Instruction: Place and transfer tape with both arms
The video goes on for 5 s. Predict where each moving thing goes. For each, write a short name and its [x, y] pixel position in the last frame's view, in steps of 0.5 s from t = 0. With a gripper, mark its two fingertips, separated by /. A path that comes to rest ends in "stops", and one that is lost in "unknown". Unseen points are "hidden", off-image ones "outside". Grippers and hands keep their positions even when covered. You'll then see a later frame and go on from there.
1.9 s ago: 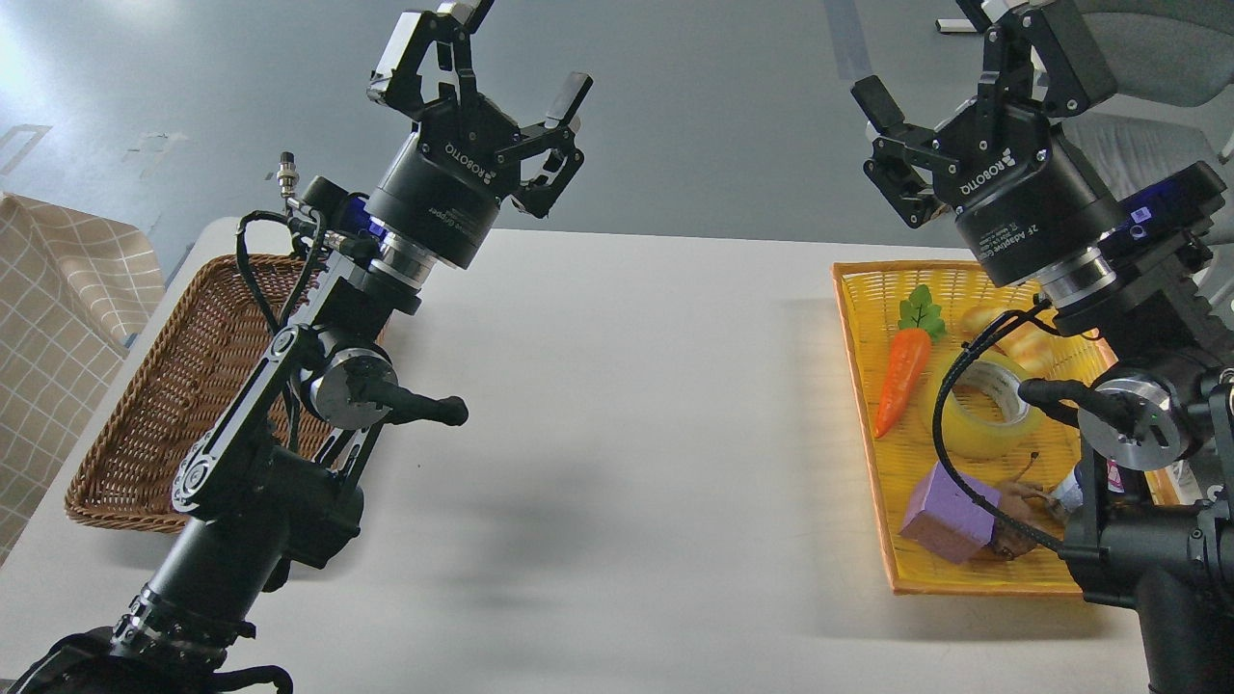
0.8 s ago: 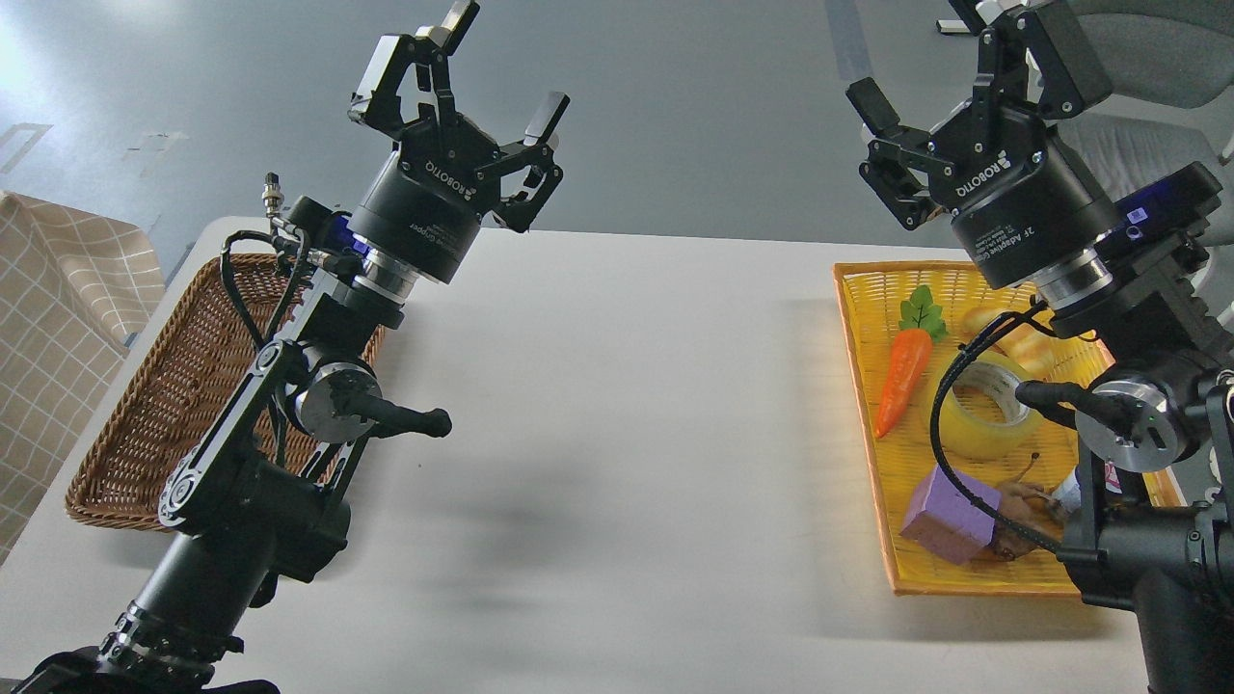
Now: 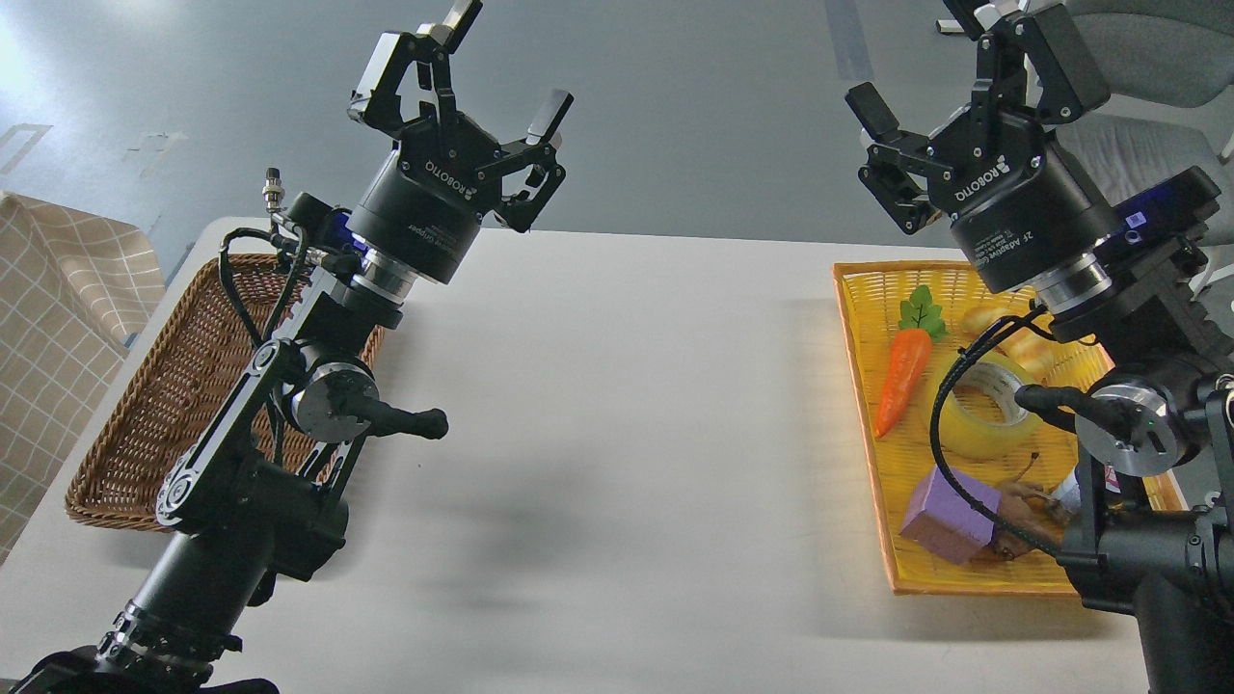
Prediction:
robot's right gripper: outside/[861, 81] outside/[861, 81] outside/[877, 78] outside outside outside [1014, 179]/[1113, 158] [945, 271]/[1031, 254] [932, 364]/[1014, 361] [942, 371]/[1025, 368] [910, 370]/[988, 370]

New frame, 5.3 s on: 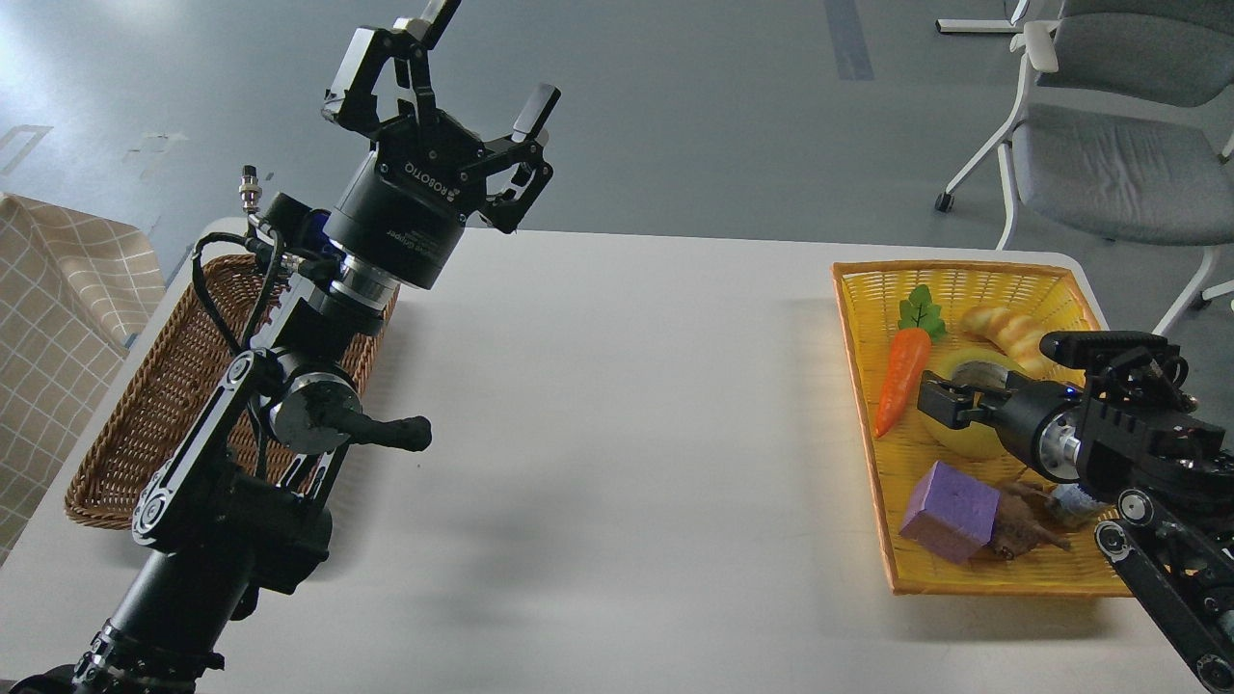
yellow tape roll: [981, 403] [981, 403] [981, 403] [981, 403] [985, 401] [983, 385] [968, 320] [886, 151] [704, 185] [679, 253] [668, 289]
robot's left gripper: outside/[543, 81] outside/[541, 78] outside/[540, 77] outside/[538, 75] outside/[539, 72] outside/[536, 72] outside/[537, 77] outside/[531, 79] outside/[509, 74] stops
robot's right gripper: [920, 387]/[997, 388] [910, 395]/[985, 394] [912, 396]/[971, 396] [918, 396]/[961, 396] [935, 390]/[947, 390] [932, 386]/[941, 386] [922, 322]/[931, 321] [805, 139]/[814, 137] [624, 201]/[633, 198] [630, 283]/[639, 280] [616, 298]/[626, 295]

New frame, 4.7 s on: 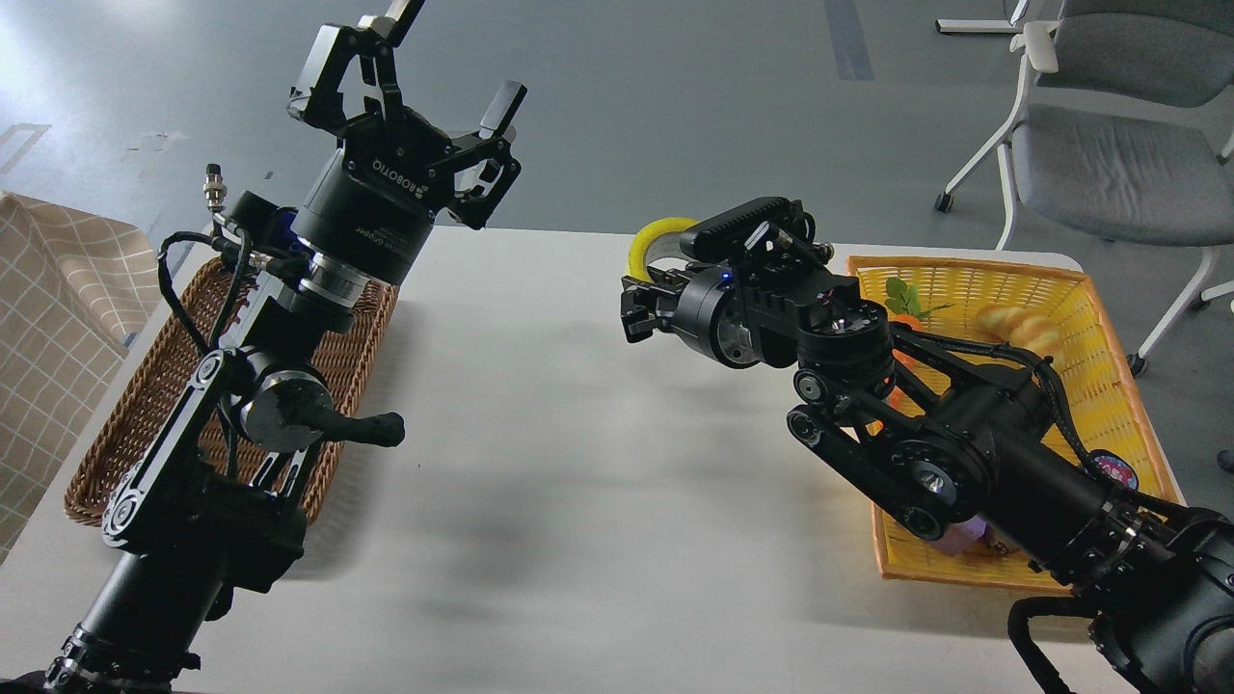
yellow tape roll: [677, 268] [660, 310] [656, 345] [656, 380] [656, 396] stops
robot's left gripper: outside/[509, 78] outside/[510, 81] outside/[507, 80] outside/[506, 80] outside/[500, 76] outside/[500, 76] outside/[501, 78] outside/[509, 82] [419, 28]/[513, 110] [453, 62]/[538, 140] [605, 223]/[564, 243]
robot's right gripper: [626, 287]/[635, 283] [607, 319]/[617, 316] [608, 357]/[617, 353] [608, 396]/[618, 391] [599, 411]/[628, 398] [557, 371]/[621, 359] [526, 148]/[583, 186] outside outside outside/[1116, 96] outside/[1112, 105]

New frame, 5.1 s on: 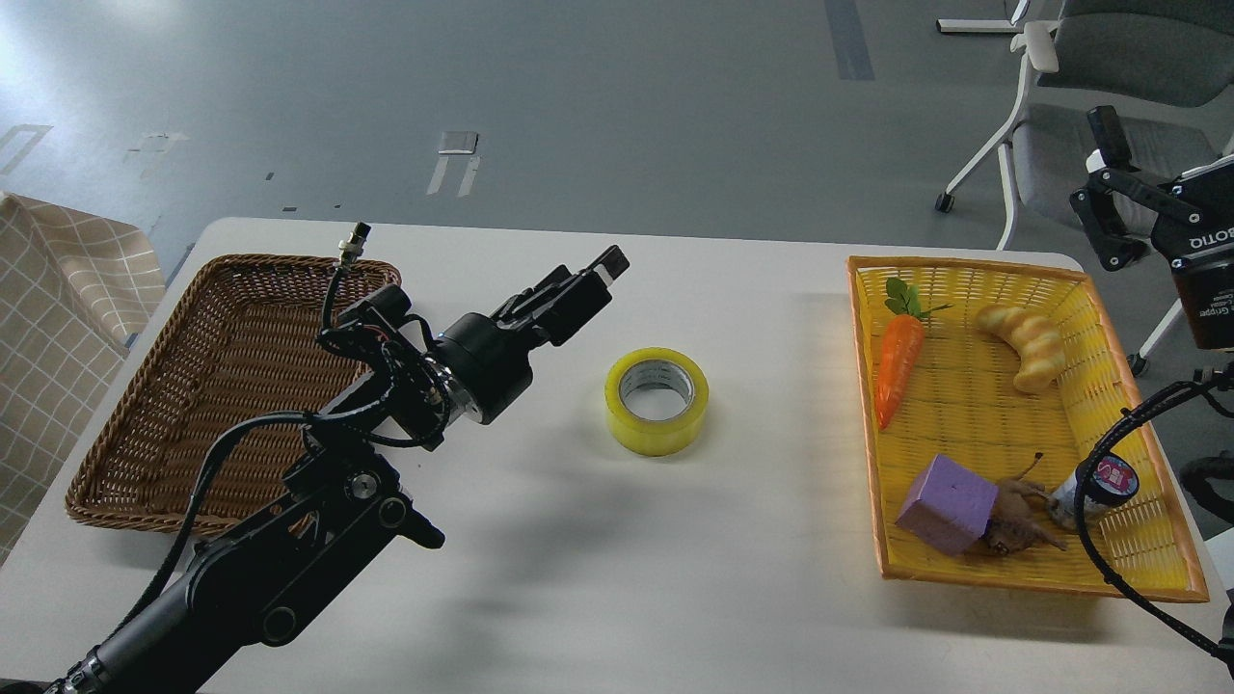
robot's left gripper: [616, 250]/[569, 268] [641, 334]/[581, 326] [645, 356]/[584, 340] [643, 353]/[577, 333] [612, 350]/[543, 338] [614, 377]/[546, 367] [621, 375]/[553, 367] [636, 371]/[568, 362] [635, 383]/[567, 372] [649, 403]/[592, 389] [631, 400]/[613, 396]
robot's right gripper: outside/[1113, 101] outside/[1120, 94] outside/[1130, 74] outside/[1139, 60] outside/[1148, 56] outside/[1157, 47] outside/[1156, 49] outside/[1148, 61] outside/[1149, 63] outside/[1146, 72] outside/[1142, 81]

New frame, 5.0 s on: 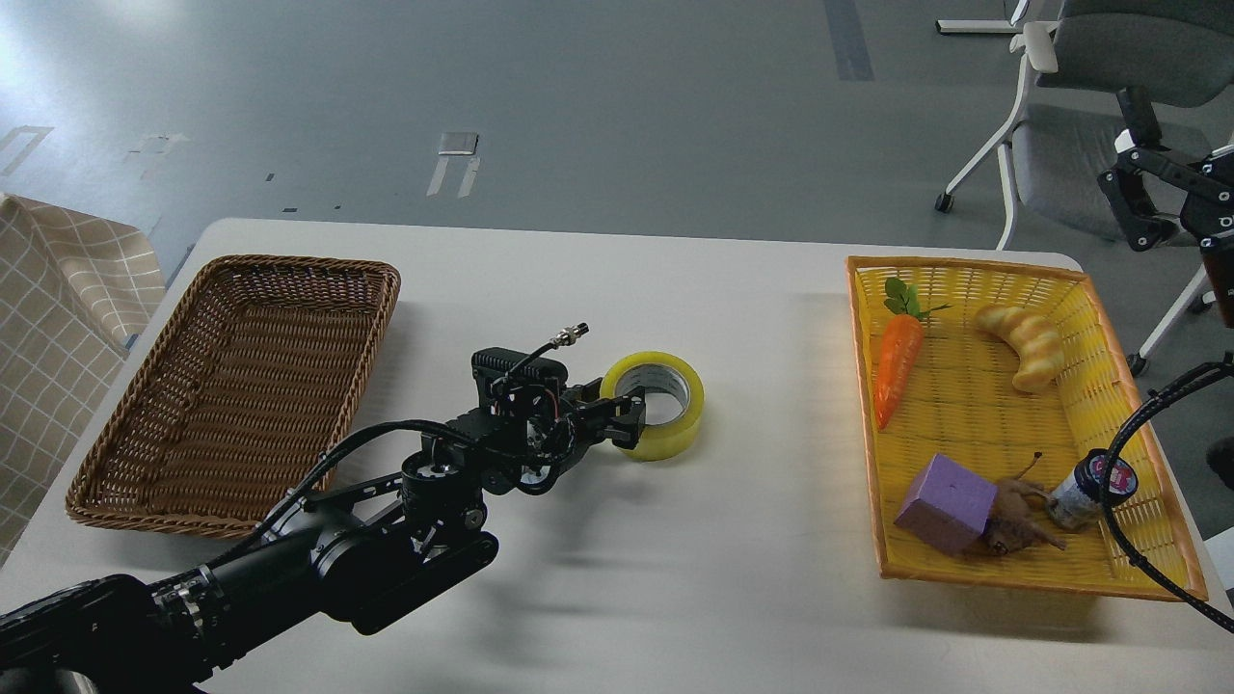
yellow tape roll: [652, 405] [650, 414] [633, 391] [486, 302] [339, 278] [249, 317] [228, 367] [251, 388] [263, 386] stops
robot's left gripper: [631, 400]/[613, 396] [630, 404]/[613, 401] [605, 359]/[591, 357] [461, 272]/[446, 268] [293, 248]/[276, 243] [210, 298]/[193, 294] [205, 347]/[188, 343] [226, 377]/[210, 374] [255, 372]/[191, 360] [208, 119]/[158, 145] outside/[385, 13]

